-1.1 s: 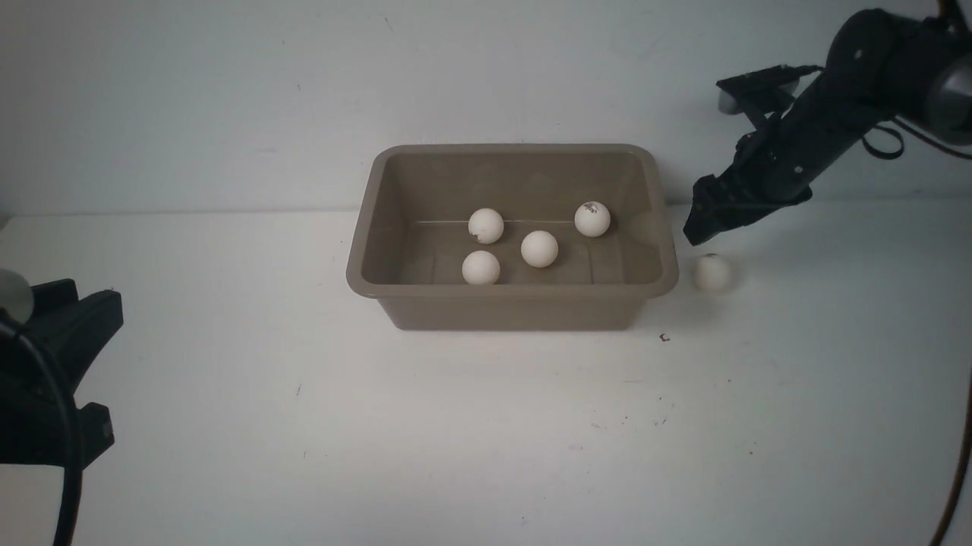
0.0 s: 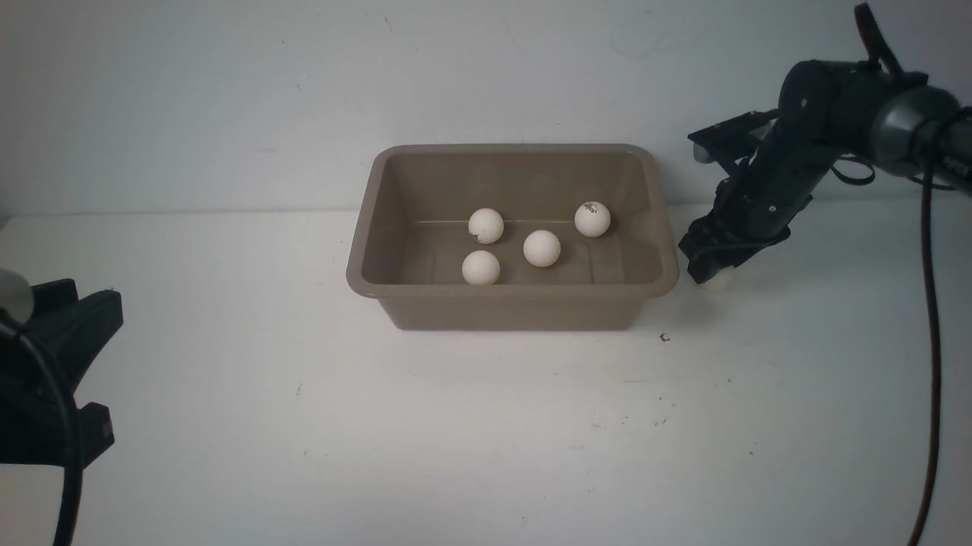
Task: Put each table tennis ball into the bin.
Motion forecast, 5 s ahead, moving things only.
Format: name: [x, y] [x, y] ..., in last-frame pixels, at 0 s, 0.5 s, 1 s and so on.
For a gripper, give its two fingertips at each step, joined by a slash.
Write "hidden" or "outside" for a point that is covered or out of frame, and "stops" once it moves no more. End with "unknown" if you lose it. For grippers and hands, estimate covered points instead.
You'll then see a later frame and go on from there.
white table tennis ball: [715, 273] [667, 256] [618, 239] [591, 232] [594, 240] [597, 249] [598, 260] stops
robot's left gripper: [79, 294]/[113, 303] [79, 294]/[113, 303] [79, 293]/[113, 303] [86, 300]/[120, 310] [28, 266]/[48, 272] [25, 283]/[25, 283] outside [2, 466]/[2, 466] [5, 482]/[5, 482] outside outside
robot's right gripper: [699, 277]/[725, 264] [727, 244]/[755, 228] [595, 162]/[622, 148] [573, 235]/[607, 213] outside outside outside outside outside outside outside

